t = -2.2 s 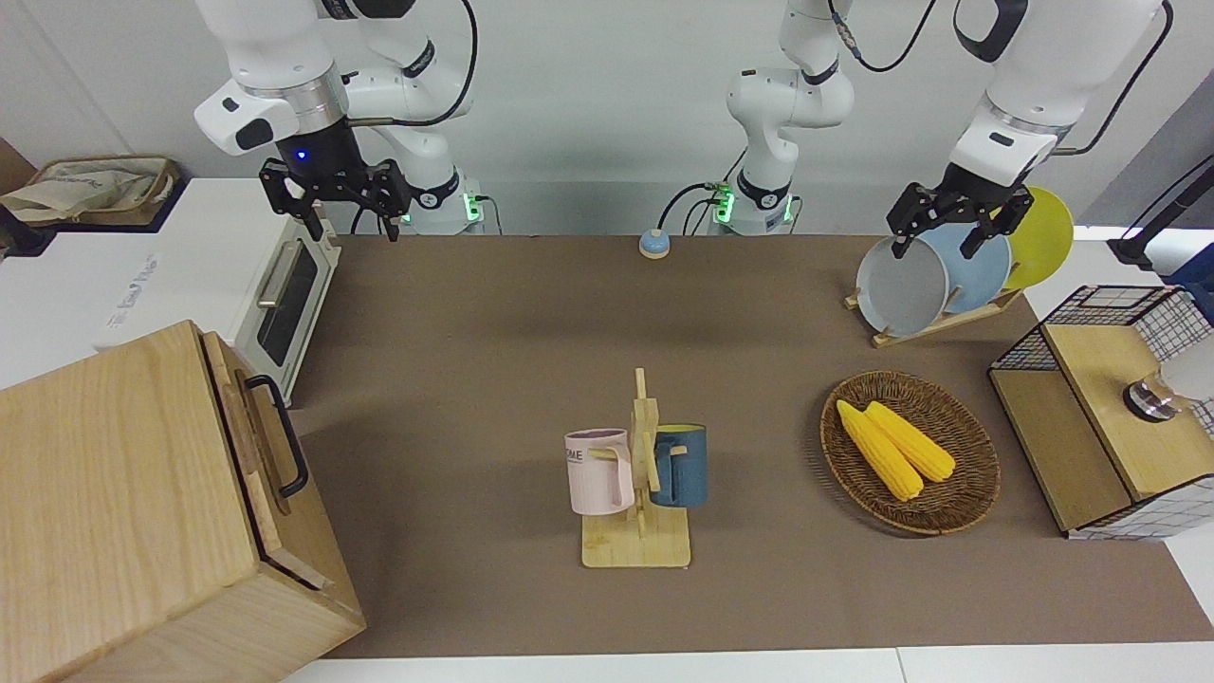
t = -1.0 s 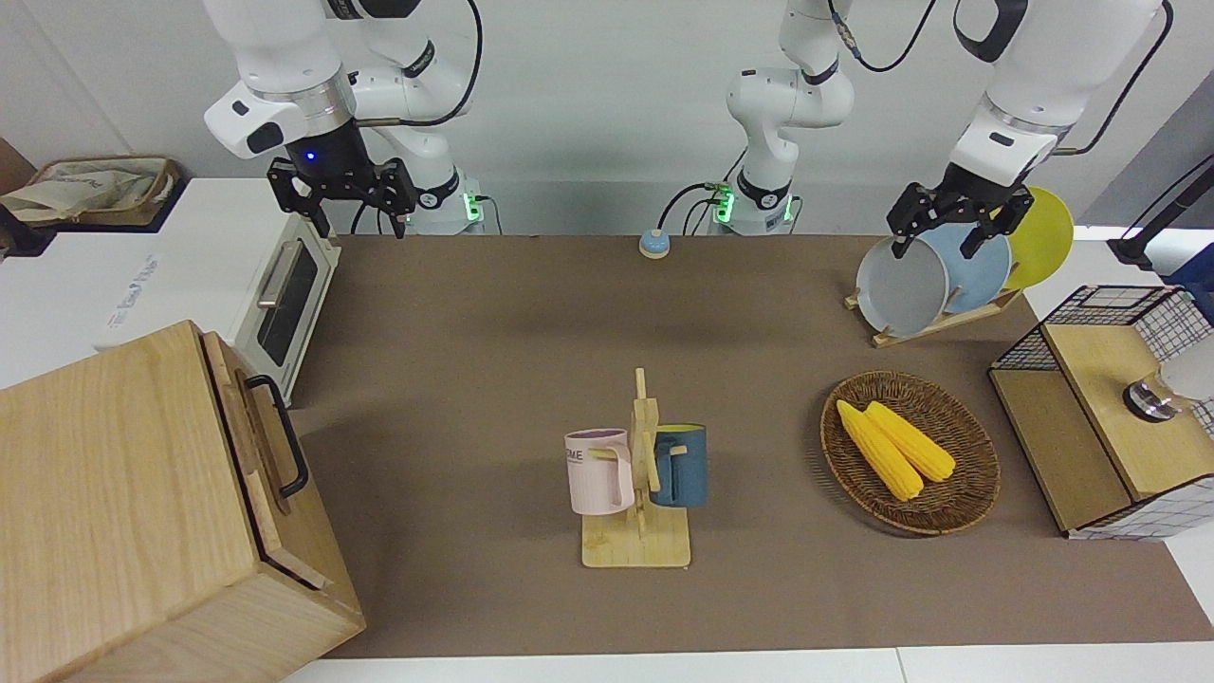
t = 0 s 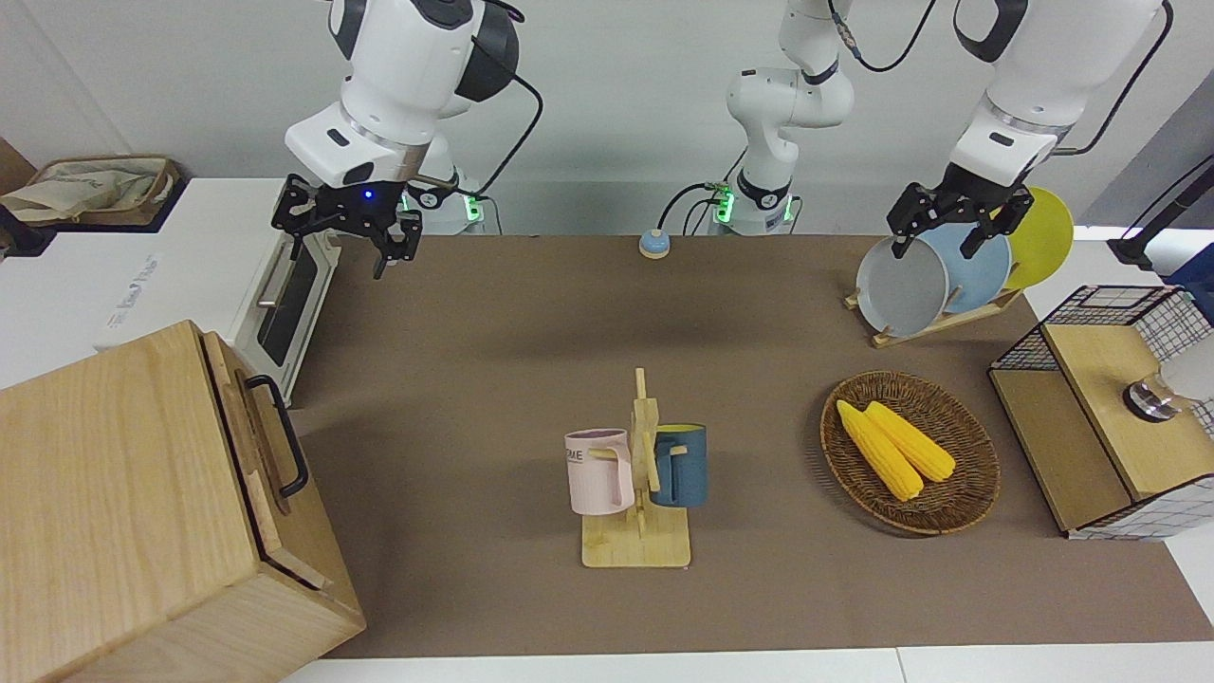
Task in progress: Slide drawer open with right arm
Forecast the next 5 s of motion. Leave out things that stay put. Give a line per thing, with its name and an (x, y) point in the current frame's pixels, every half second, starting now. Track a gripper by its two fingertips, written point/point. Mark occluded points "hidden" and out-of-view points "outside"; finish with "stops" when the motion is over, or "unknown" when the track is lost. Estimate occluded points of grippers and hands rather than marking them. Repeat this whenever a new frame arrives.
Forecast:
wooden drawer with black handle: (174, 505) (174, 505) (174, 505) (174, 505) (174, 505) (174, 505) (174, 505) (174, 505) (193, 496) (238, 475) (281, 455)
small green packet: hidden hidden hidden hidden hidden hidden hidden hidden hidden (239, 446) (285, 426)
left gripper: (294, 262)/(376, 279) (290, 298)/(369, 325) (288, 336)/(360, 362) (295, 363)/(349, 394) (296, 378)/(342, 410) (275, 400)/(313, 434) (272, 417)/(291, 437) (274, 422)/(285, 434) (296, 414)/(305, 425) (344, 392)/(353, 404) (392, 371)/(400, 385)

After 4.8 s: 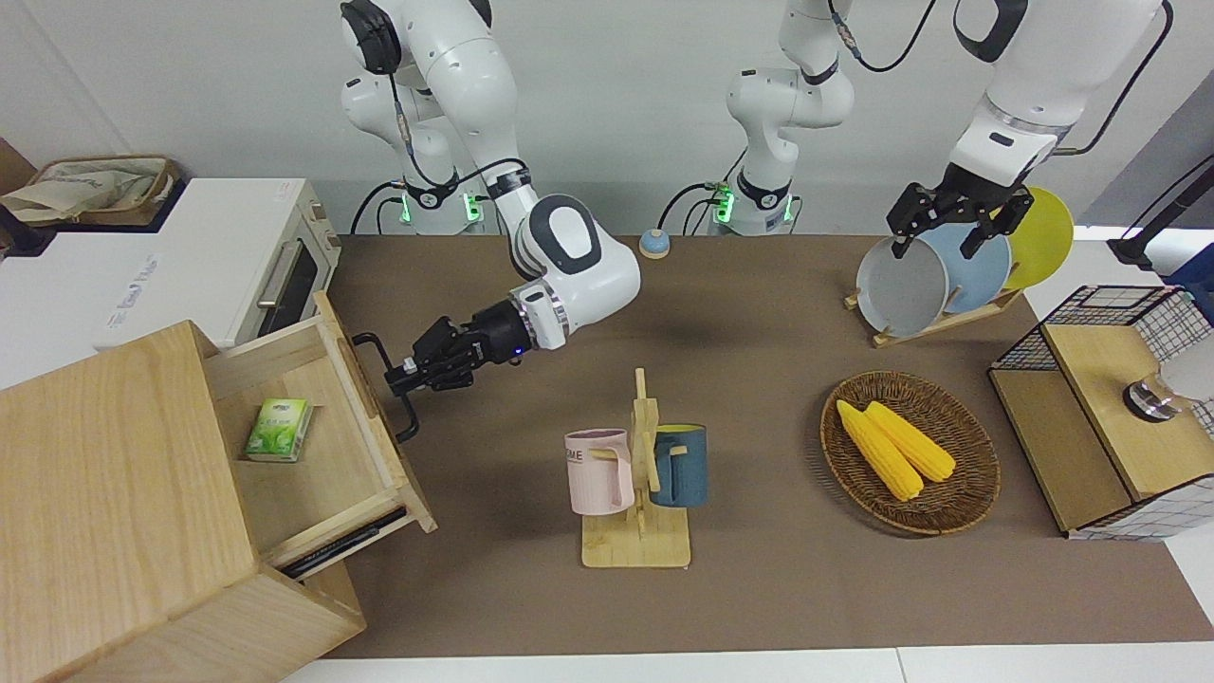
wooden drawer with black handle: (275, 457) (291, 450) (328, 433) (342, 426) (357, 419) stops
small green packet: (279, 429) (297, 422) (340, 402) (356, 394) (373, 387) stops
left gripper: (385, 374)/(395, 387) (403, 367)/(410, 380) (444, 349)/(451, 362) (458, 341)/(466, 354) (475, 334)/(482, 347) (479, 330)/(486, 346) (488, 307)/(499, 353) (516, 295)/(542, 335) (502, 268)/(547, 302) (488, 253)/(544, 283) (430, 231)/(505, 242)

